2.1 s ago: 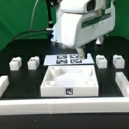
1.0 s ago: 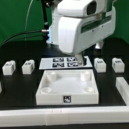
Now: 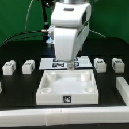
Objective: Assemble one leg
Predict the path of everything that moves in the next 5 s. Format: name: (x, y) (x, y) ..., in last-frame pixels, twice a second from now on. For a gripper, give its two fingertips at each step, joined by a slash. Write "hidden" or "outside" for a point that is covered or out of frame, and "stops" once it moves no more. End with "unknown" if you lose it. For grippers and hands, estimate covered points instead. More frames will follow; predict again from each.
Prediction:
white square tabletop: (68, 87) (68, 87) (68, 87) (68, 87) (68, 87) (68, 86) (68, 86) (70, 85) (74, 87) (85, 89) (93, 92)
gripper: (72, 68)/(77, 58) (70, 69)/(72, 58) (66, 68)/(65, 56) (64, 70)/(63, 58) (64, 74)/(64, 62) (64, 77)/(63, 65) (64, 73)/(64, 69) (64, 72)/(64, 70) (64, 72)/(64, 71) (75, 74)/(75, 73) (83, 76)/(83, 74)

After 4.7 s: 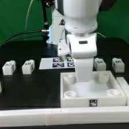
white square tabletop: (91, 90) (94, 93) (94, 94) stops
gripper: (80, 74)/(80, 73) (84, 77)/(83, 75) (84, 78)/(83, 76) (84, 82)/(82, 73) (83, 84)/(82, 70) (82, 73)/(82, 61) (79, 68)/(83, 57) (73, 65)/(88, 59) (83, 62)/(102, 60) (102, 59)/(120, 57) (109, 57)/(127, 56)

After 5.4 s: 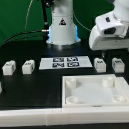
white table leg with tags: (118, 65) (118, 65) (118, 65) (118, 65) (118, 65) (119, 65) (119, 64) (115, 55) (114, 49) (113, 51) (110, 53)
gripper: (107, 56)/(125, 55) (110, 54)/(127, 53) (112, 61)/outside (113, 65)/outside (113, 67)/outside (116, 67)/(127, 66) (117, 67)/(125, 66) (113, 56)/(121, 56) (113, 50)/(121, 50) (115, 53)/(123, 52) (107, 49)/(116, 48)

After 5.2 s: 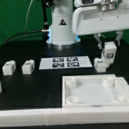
white table leg with tags: (109, 54) (106, 54) (109, 56) (111, 58) (113, 59) (116, 63) (116, 64) (122, 71) (123, 78) (123, 80) (122, 81)
gripper: (104, 48)/(114, 46) (102, 48)/(112, 46) (104, 50)/(114, 48) (108, 49)/(118, 47) (106, 51)/(116, 49) (110, 54)/(121, 52) (111, 55)/(122, 53) (116, 60)/(128, 58) (118, 69)/outside (117, 70)/outside (117, 71)/(128, 69)

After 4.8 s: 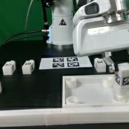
white table leg with tags: (123, 81) (122, 82) (121, 84) (121, 86) (122, 86) stops
gripper: (117, 71)/outside (116, 72)/(128, 69) (115, 76)/(126, 73) (115, 76)/(127, 74) (110, 78)/outside (108, 78)/outside (109, 76)/outside (110, 76)/outside (111, 72)/outside (111, 74)/outside (109, 80)/outside

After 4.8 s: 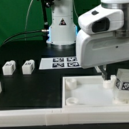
gripper: (110, 79)/outside (113, 79)/outside (116, 78)/(128, 76) (115, 78)/(128, 77) (116, 76)/(128, 79) (122, 74)/outside (117, 72)/outside (112, 77)/outside (113, 82)/outside (118, 81)/outside (118, 80)/outside

